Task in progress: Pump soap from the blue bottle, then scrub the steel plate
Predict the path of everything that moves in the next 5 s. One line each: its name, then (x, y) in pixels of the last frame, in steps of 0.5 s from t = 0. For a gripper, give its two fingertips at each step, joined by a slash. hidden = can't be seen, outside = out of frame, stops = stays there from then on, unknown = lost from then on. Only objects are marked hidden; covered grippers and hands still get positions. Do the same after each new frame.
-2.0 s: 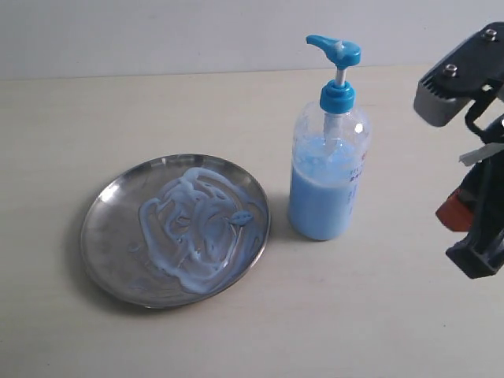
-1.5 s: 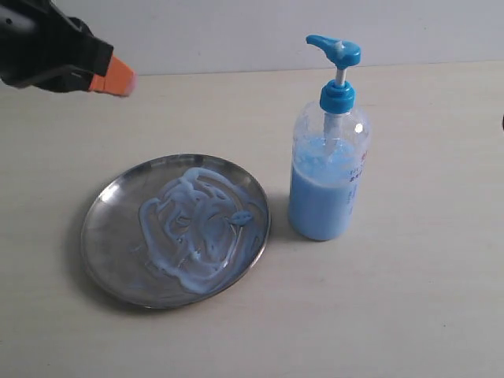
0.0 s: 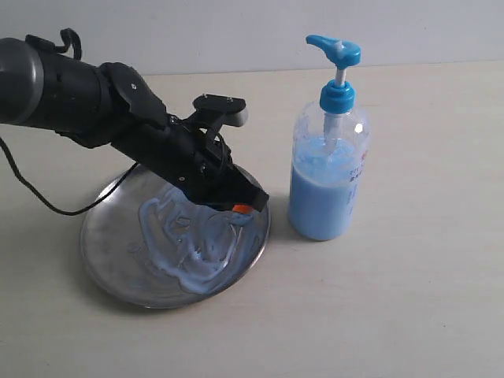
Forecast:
robot's left gripper: (255, 210)/(255, 210) (263, 213)/(263, 213) (242, 220)/(242, 220) (249, 217)/(250, 217) (239, 221)/(240, 221) (241, 237)/(241, 237) (243, 216)/(244, 216) (255, 224)/(255, 224) (241, 237)/(242, 237) (236, 212)/(236, 212) (251, 240)/(252, 240)

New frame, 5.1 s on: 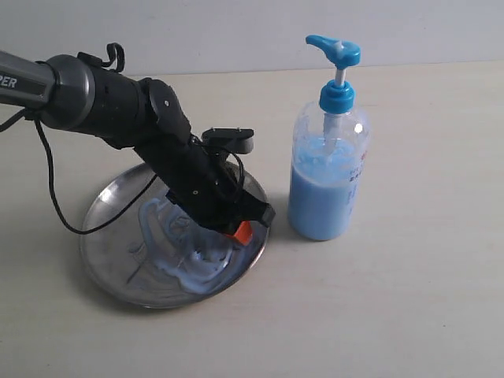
robot's left gripper: (250, 245)/(251, 246) (220, 242)/(221, 242) (234, 206)/(234, 207) (236, 241)/(236, 241) (247, 209)/(248, 209) (252, 227)/(252, 227) (224, 227)/(224, 227) (249, 228)/(249, 229) (229, 224)/(230, 224) (241, 220)/(242, 220) (230, 214)/(231, 214)

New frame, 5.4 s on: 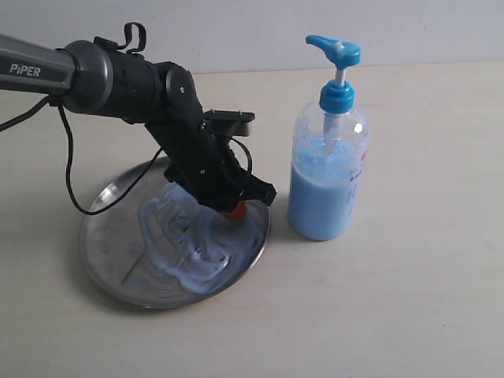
robot's left gripper: (245, 221)/(246, 221) (243, 214)/(244, 215) (227, 204)/(228, 204) (235, 228)/(235, 229) (257, 204)/(257, 204) (237, 196)/(238, 197) (218, 211)/(219, 211) (235, 205)/(236, 205) (238, 226)/(239, 226) (234, 238)/(234, 238) (247, 203)/(247, 203)

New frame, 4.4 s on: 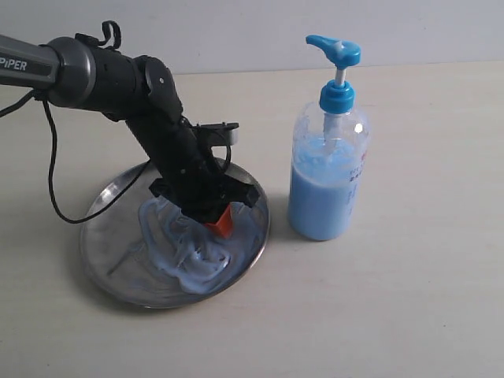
robot's left gripper: (229, 239)/(230, 239) (246, 210)/(247, 210) (247, 197)/(248, 197) (245, 234)/(246, 234) (224, 190)/(225, 190) (232, 200)/(232, 200) (251, 226)/(251, 226) (253, 202)/(253, 202) (235, 199)/(236, 199) (212, 214)/(212, 214) (200, 225)/(201, 225)

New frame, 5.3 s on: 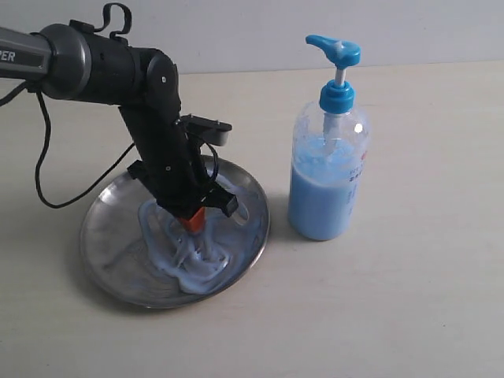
robot's left gripper: (201, 230)/(202, 231) (236, 220)/(237, 220) (213, 221)/(213, 221) (221, 205)/(222, 205) (234, 221)/(235, 221) (237, 229)/(237, 229) (243, 205)/(244, 205) (237, 202)/(237, 202) (253, 231)/(254, 231) (232, 203)/(233, 203) (214, 200)/(214, 201)

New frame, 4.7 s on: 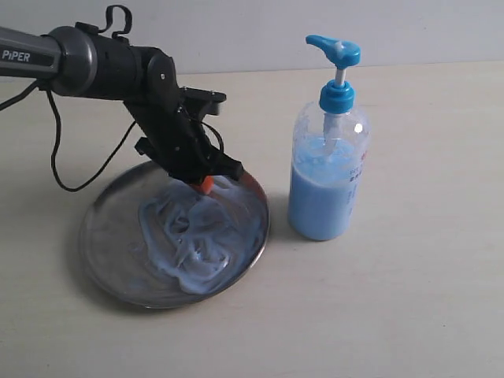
robot's left gripper: (213, 193)/(214, 193) (234, 224)/(234, 224) (246, 226)/(247, 226) (222, 196)/(223, 196) (251, 224)/(251, 224) (217, 193)/(217, 193) (234, 207)/(234, 208) (205, 171)/(205, 171) (193, 182)/(194, 183) (210, 190)/(211, 190) (238, 208)/(239, 208)

